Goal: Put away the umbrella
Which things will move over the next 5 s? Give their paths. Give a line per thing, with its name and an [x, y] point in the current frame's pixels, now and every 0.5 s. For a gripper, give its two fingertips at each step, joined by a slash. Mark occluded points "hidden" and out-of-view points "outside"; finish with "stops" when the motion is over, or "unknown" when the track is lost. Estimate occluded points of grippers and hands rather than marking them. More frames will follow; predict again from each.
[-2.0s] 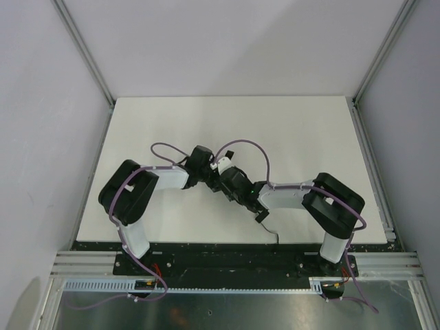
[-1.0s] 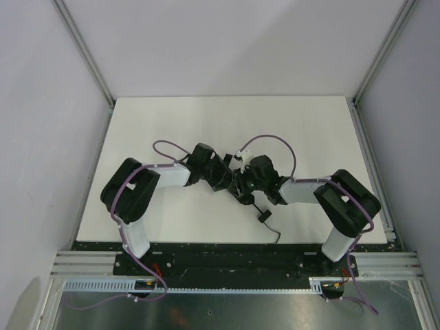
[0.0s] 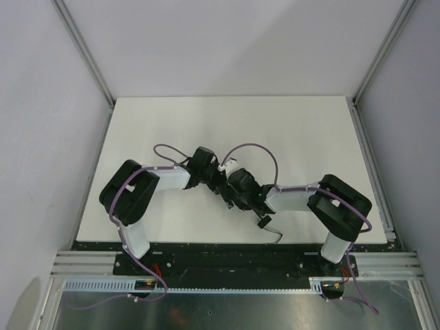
black folding umbrella: [236, 194] [237, 193] [240, 194] [240, 195] [238, 197] [237, 196] [241, 194] [241, 196] [244, 195] [249, 183] [253, 170]
robot's left gripper: [231, 190]/[236, 184] [229, 189]/[234, 182] [230, 191]/[238, 182] [229, 191]/[237, 183] [227, 192]/[233, 185] [226, 192]/[232, 185] [226, 190]/[236, 180] [231, 188]/[235, 184] [220, 184]/[231, 175] [208, 161]/[218, 158] [229, 158]/[235, 168]
robot's right gripper: [226, 197]/[240, 187] [229, 192]/[235, 187] [229, 194]/[233, 191] [227, 195]/[233, 192] [223, 199]/[239, 188] [229, 195]/[233, 191] [230, 194]/[236, 190] [229, 199]/[235, 194] [232, 195]/[238, 190] [239, 181]/[245, 175] [241, 172]/[247, 165]

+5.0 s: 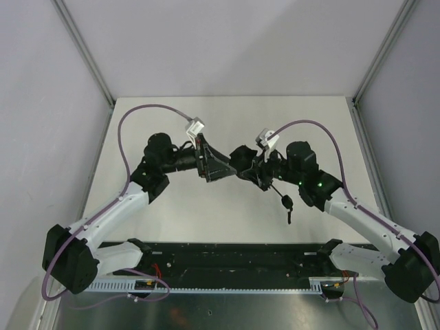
black folding umbrella: [253, 169] [256, 168] [259, 165] [262, 163] [261, 166] [257, 170] [265, 159] [268, 166] [269, 165] [269, 154] [266, 154]
robot's left gripper: [230, 160]/[236, 170] [235, 171]/[237, 178] [236, 177]/[236, 177] [258, 187]/[258, 187] [251, 195]/[251, 195] [256, 148]/[256, 148] [257, 196]/[257, 196] [242, 188]/[242, 188] [231, 178]/[233, 181] [207, 172]/[219, 174] [220, 201]/[222, 184]
robot's right gripper: [242, 172]/[247, 165] [243, 173]/[248, 166] [251, 167]/[257, 160] [245, 166]/[251, 160] [256, 163]/[261, 157] [241, 172]/[246, 165] [251, 157]/[255, 151] [259, 169]/[262, 162] [258, 168]/[262, 162] [258, 157]/[264, 150] [255, 159]/[261, 152]

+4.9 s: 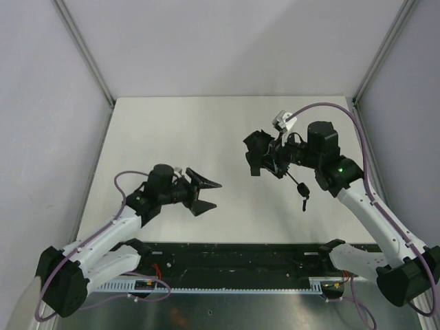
black folding umbrella: [267, 154] [259, 158] [250, 159] [247, 158] [245, 160] [243, 170] [241, 193] [237, 203] [235, 211] [237, 216] [241, 221]
robot's left gripper: [216, 204]/[221, 186] [237, 191]/[238, 173] [238, 194]/[238, 181] [240, 191]/[240, 181] [240, 188]/[241, 182] [237, 181]/[237, 181] [229, 174]/[229, 174] [229, 169]/[229, 169] [229, 189]/[229, 189] [232, 199]/[232, 199] [233, 208]/[233, 208]
robot's right gripper: [256, 158]/[262, 151] [246, 161]/[252, 154] [239, 164]/[245, 156] [236, 163]/[242, 155] [234, 165]/[239, 157] [232, 176]/[237, 167] [231, 202]/[233, 194] [225, 217]/[225, 209] [226, 222]/[223, 215] [230, 227]/[226, 221] [233, 230]/[229, 226]

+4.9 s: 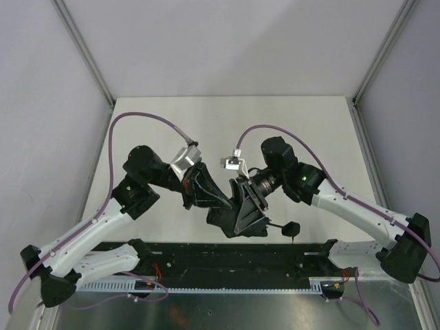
black folding umbrella: [241, 221] [242, 223] [241, 223] [239, 197] [244, 182] [245, 178] [244, 177] [239, 174] [234, 171] [232, 171] [230, 169]
robot's left gripper: [233, 207]/[233, 207] [230, 214]/[229, 216] [231, 214]/[221, 230] [213, 157]/[212, 184] [218, 158]/[227, 158] [222, 154]/[230, 155] [220, 156]/[229, 157] [224, 154]/[229, 160] [227, 152]/[228, 159] [228, 152]/[228, 155] [226, 150]/[226, 154]
robot's right gripper: [233, 230]/[229, 226] [232, 232]/[228, 230] [231, 230]/[226, 229] [226, 201]/[227, 196] [228, 182]/[233, 176] [227, 179]/[232, 173] [226, 179]/[231, 173] [222, 176]/[226, 170] [219, 175]/[221, 169] [218, 174]/[220, 168] [220, 174]/[230, 161]

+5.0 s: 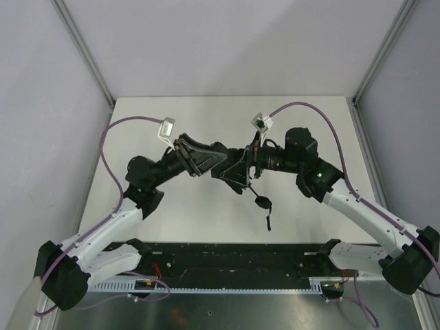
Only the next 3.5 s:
black folding umbrella: [230, 169] [216, 161] [221, 179] [221, 178] [215, 158] [212, 153] stops
robot's left gripper: [225, 149]/[226, 153] [212, 145]/[220, 149] [219, 166]/[227, 169] [225, 170]/[232, 172] [214, 147]/[219, 144] [210, 144]/[219, 136] [194, 143]/[208, 133] [191, 124]/[208, 134]
robot's right gripper: [221, 173]/[231, 160] [254, 158]/[271, 149] [255, 176]/[273, 169] [248, 191]/[264, 183] [250, 187]/[267, 180] [256, 189]/[273, 183] [256, 186]/[274, 181] [293, 163]/[318, 164]

